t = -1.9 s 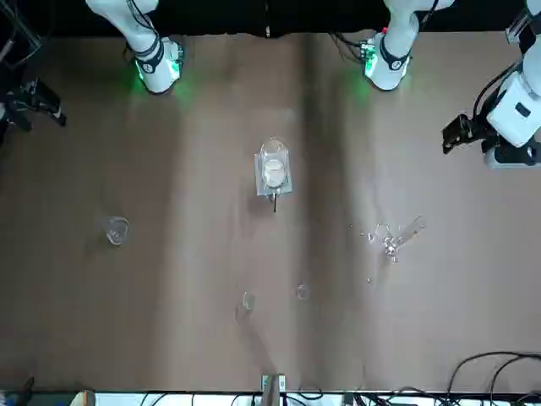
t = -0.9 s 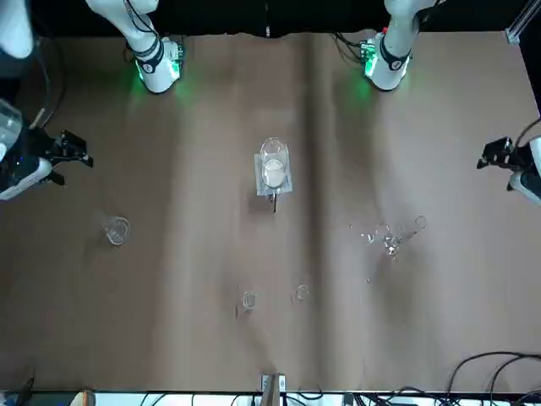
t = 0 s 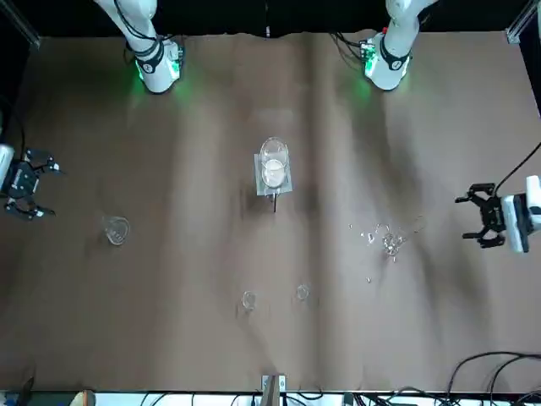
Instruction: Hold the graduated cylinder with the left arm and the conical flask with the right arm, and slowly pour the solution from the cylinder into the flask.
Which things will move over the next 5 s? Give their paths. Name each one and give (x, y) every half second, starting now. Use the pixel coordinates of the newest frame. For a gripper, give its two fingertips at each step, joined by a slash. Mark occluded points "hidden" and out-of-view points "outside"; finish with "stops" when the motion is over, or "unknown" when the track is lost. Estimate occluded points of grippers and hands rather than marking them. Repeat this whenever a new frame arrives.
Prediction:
clear graduated cylinder: (404, 234) (404, 234) (404, 234) (404, 234) (404, 234) (404, 234) (404, 234) (403, 234) (405, 233) (405, 227) (385, 219)
left gripper: (65, 173)/(55, 213) (81, 181)/(74, 218) (91, 188)/(84, 222) (100, 195)/(94, 226) (104, 197)/(99, 227) (108, 199)/(104, 227) (112, 201)/(107, 227) (112, 205)/(107, 227) (111, 209)/(107, 227) stops
right gripper: (455, 200)/(462, 236) (429, 216)/(433, 252) (417, 214)/(420, 249) (406, 211)/(407, 246) (405, 213)/(405, 245) (403, 216)/(404, 244) (401, 220)/(403, 242) (400, 223)/(401, 240) (402, 225)/(403, 239) (400, 217)/(400, 233) (376, 203)/(374, 220)

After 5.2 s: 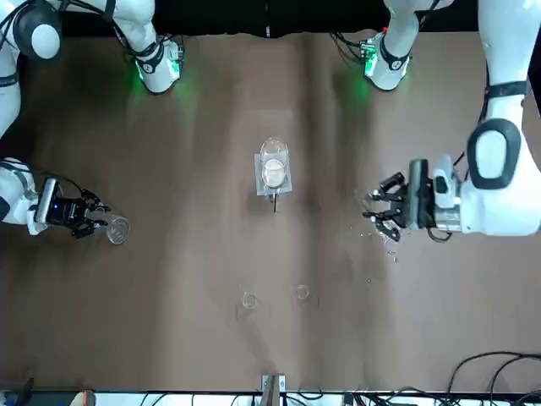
clear graduated cylinder: (376, 216) (354, 194) (338, 180) (324, 169) (321, 166) (319, 165) stops
clear conical flask: (113, 228) (104, 232) (86, 236) (74, 231) (79, 224) (85, 221) (95, 220) (107, 217) (117, 214) (126, 210) (134, 208)
left gripper: (110, 210)/(107, 224) (103, 215)/(100, 229) (86, 218)/(83, 233) (76, 213)/(74, 230) (82, 205)/(81, 224) (88, 202)/(88, 221) (98, 201)/(98, 221) (112, 197)/(112, 217) (125, 192)/(125, 213) (135, 187)/(136, 209) (143, 185)/(144, 207)
right gripper: (366, 197)/(363, 215) (344, 182)/(341, 198) (328, 171)/(329, 188) (312, 164)/(315, 181) (307, 163)/(309, 178) (306, 162)/(308, 176) (301, 159)/(303, 173) (298, 158)/(299, 171) stops

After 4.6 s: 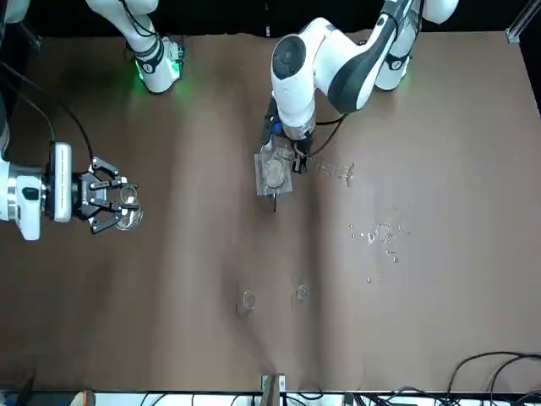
clear graduated cylinder: (315, 165) (315, 166) (316, 166) (316, 167) (315, 167) (316, 167) (318, 167) (339, 185) (371, 209) (390, 223) (399, 227)
clear conical flask: (128, 209) (135, 208) (142, 205) (151, 202) (160, 199) (168, 196) (176, 190) (195, 173) (207, 158) (218, 147) (231, 141)
left gripper: (138, 186)/(139, 208) (145, 185)/(146, 207) (155, 182)/(155, 204) (165, 179)/(167, 201) (176, 176)/(178, 198) (184, 174)/(186, 195) (192, 170)/(194, 191) (214, 158)/(214, 178) (227, 150)/(224, 166) (240, 145)/(235, 156) (251, 141)/(249, 147)
right gripper: (297, 158)/(298, 172) (296, 158)/(297, 172) (296, 159)/(297, 172) (296, 159)/(297, 172) (296, 159)/(297, 172) (298, 160)/(299, 173) (305, 163)/(307, 179) (329, 174)/(329, 192) (363, 193)/(360, 210) (387, 210)/(385, 225) (397, 217)/(396, 232)

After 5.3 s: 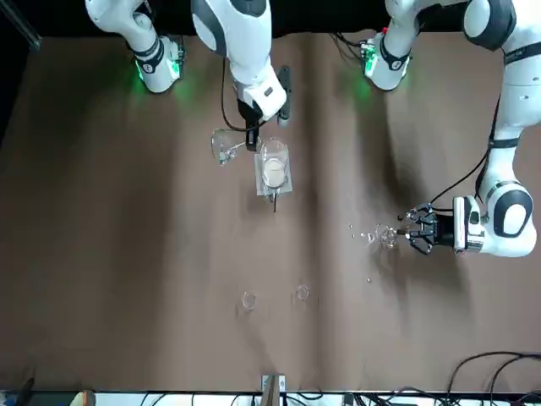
clear conical flask: (233, 145) (236, 147) (238, 149) (240, 150) (240, 153) (238, 158) (240, 159) (242, 158) (243, 156) stops
left gripper: (254, 145)/(252, 151) (258, 146)/(256, 152) (260, 147)/(258, 153) (261, 148)/(260, 153) (262, 151)/(260, 156) (260, 156)/(258, 162) (262, 157)/(259, 163) (262, 157)/(260, 163) (263, 155)/(261, 161) stops
right gripper: (398, 217)/(397, 232) (400, 218)/(399, 233) (400, 215)/(399, 236) (418, 212)/(418, 243) (448, 200)/(451, 237) (468, 178)/(472, 220) (430, 165)/(436, 211) (407, 172)/(425, 211) (415, 178)/(432, 200) (422, 172)/(436, 183) (426, 164)/(430, 172)

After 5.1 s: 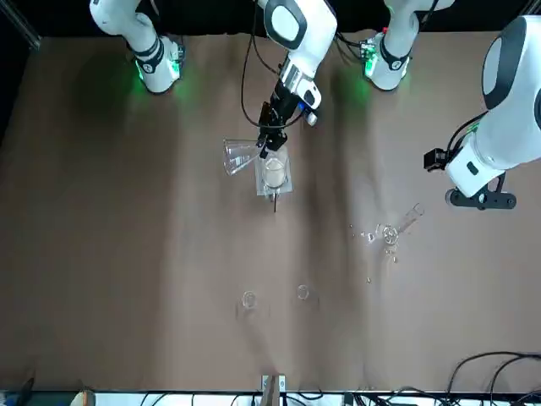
clear conical flask: (244, 154) (244, 153) (243, 154) (242, 155) (240, 157) (236, 160) (224, 167) (191, 186) (158, 205) (139, 209) (122, 210)
left gripper: (265, 152)/(262, 157) (265, 151)/(262, 157) (263, 153)/(261, 158) (262, 154)/(260, 160) (261, 156)/(258, 162) (258, 159)/(255, 165) (247, 164)/(243, 172) (212, 178)/(207, 191) (177, 191)/(171, 211) (151, 194)/(147, 213) (126, 196)/(124, 214)
right gripper: (427, 162)/(429, 170) (431, 159)/(432, 168) (434, 155)/(435, 165) (437, 150)/(438, 162) (440, 146)/(441, 160) (442, 148)/(443, 162) (443, 149)/(444, 165) (441, 151)/(443, 166) (440, 153)/(441, 168) stops

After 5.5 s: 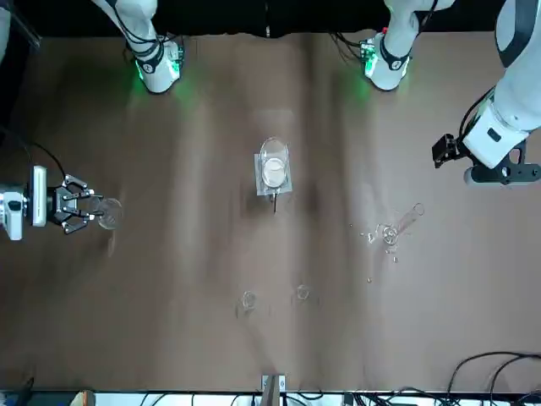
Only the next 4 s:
clear conical flask: (106, 211) (111, 213) (116, 215) stops
left gripper: (102, 197)/(103, 214) (107, 199)/(107, 215) (111, 201)/(112, 216) (111, 198)/(112, 220) (111, 195)/(112, 224) (103, 193)/(103, 228) (89, 193)/(88, 233) (95, 192)/(84, 229) (96, 178)/(68, 203)
right gripper: (434, 152)/(437, 167) (431, 157)/(433, 172) (427, 162)/(428, 177) (427, 163)/(428, 179) (428, 164)/(428, 180) (429, 165)/(430, 181) (431, 165)/(432, 181) (429, 163)/(429, 178) (429, 156)/(429, 172)

